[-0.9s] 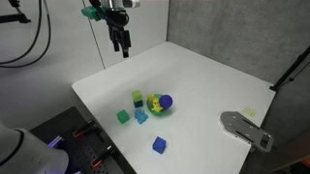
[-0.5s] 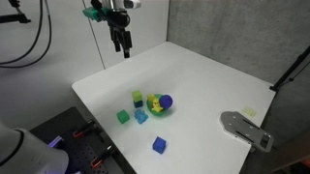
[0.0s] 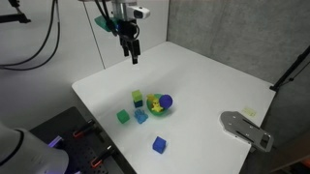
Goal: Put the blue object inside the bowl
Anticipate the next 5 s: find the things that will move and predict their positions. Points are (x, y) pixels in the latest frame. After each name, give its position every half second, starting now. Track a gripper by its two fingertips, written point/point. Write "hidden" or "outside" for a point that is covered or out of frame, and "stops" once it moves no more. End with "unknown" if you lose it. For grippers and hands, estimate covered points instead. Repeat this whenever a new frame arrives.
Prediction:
light blue toy animal: (141, 116) (141, 116) (141, 116) (141, 116) (141, 116) (141, 116) (141, 116) (141, 116) (140, 115) (140, 109) (142, 103)
gripper: (135, 65)/(127, 58) (138, 82)/(133, 72) (141, 98)/(137, 87) (142, 103)/(138, 92) (142, 108)/(139, 97) (143, 116)/(141, 104) (142, 119)/(142, 108) (145, 121)/(144, 109) (144, 121)/(143, 111) (145, 115)/(144, 109) (144, 107)/(143, 103)

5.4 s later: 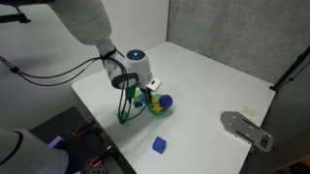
light blue toy animal: (145, 99) (149, 101) (153, 102) (154, 103) (155, 105) stops
gripper: (150, 102)/(149, 97) (157, 103)/(156, 98) (158, 105)/(157, 101) (160, 106)/(159, 101) (162, 106)/(159, 94) (164, 103)/(160, 91) (159, 97)/(153, 86) (146, 97)/(139, 86) (137, 85)/(129, 74) (132, 64)/(122, 55) (130, 57)/(118, 50)

